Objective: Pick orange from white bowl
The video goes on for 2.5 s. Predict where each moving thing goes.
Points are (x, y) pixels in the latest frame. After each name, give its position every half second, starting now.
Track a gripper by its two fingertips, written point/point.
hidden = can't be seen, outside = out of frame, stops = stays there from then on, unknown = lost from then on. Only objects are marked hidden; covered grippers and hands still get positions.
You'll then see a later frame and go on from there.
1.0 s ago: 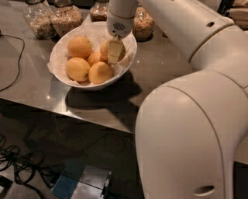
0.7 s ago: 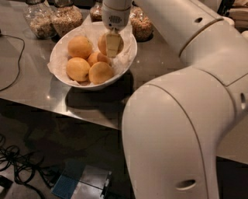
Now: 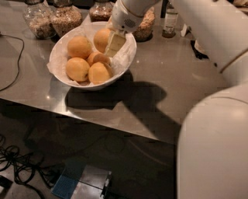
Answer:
orange: (106, 40) (104, 40) (102, 39) (99, 42) (100, 45) (100, 49)
robot gripper: (108, 56)/(104, 32) (105, 56)/(102, 30) (103, 56)/(99, 27) (100, 61)/(95, 29) (102, 67)/(94, 30) (100, 73)/(92, 31)

